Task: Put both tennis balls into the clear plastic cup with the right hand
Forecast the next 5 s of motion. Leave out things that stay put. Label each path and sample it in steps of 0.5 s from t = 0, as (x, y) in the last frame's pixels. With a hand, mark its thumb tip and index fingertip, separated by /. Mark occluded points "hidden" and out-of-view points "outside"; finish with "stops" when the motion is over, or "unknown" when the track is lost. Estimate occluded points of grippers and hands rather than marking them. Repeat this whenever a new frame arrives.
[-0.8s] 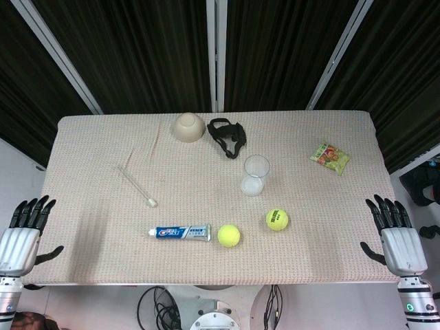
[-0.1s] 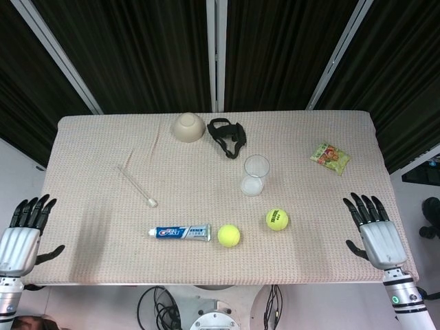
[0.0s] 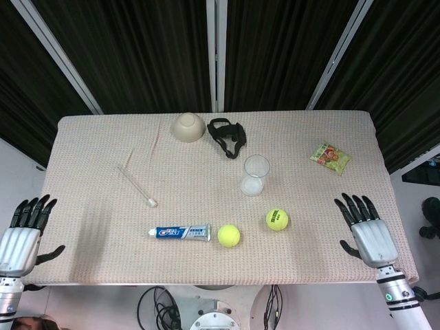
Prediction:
yellow tennis ball with black lettering: (277, 219) (277, 219) (277, 221) (278, 215) (276, 187) (262, 165) (254, 173) hidden (251, 183) stops
left robot hand: (65, 246)/(56, 199) (63, 247)/(54, 200) (61, 246)/(51, 200) (60, 247)/(49, 200) (60, 247)/(49, 200) (61, 245)/(50, 199) (62, 245)/(51, 198) (61, 245)/(51, 198) (58, 249)/(47, 202) (55, 250)/(44, 203) (53, 249)/(40, 203)
right robot hand: (340, 241)/(335, 199) (301, 239)/(285, 202) (286, 236)/(272, 209) (277, 227)/(267, 206) (273, 198)/(266, 177) (260, 176)/(253, 154) (255, 175)/(245, 142) (239, 194)/(221, 156) (236, 236)/(211, 203) (238, 249)/(213, 218) (234, 247)/(215, 224)

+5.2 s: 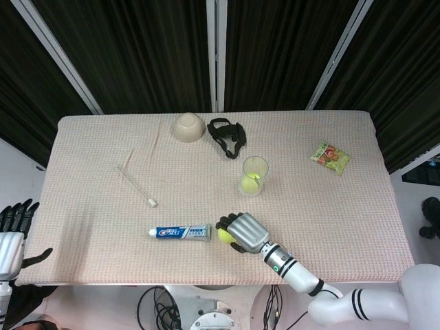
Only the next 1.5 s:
plain yellow tennis ball: (228, 232) (231, 192) (264, 159) (256, 168)
left robot hand: (52, 249)/(38, 203) (54, 250)/(41, 203) (56, 250)/(45, 203) (58, 250)/(47, 203)
right robot hand: (231, 244)/(217, 226) (232, 204)/(219, 182) (263, 171)/(255, 147) (258, 180)/(247, 140)

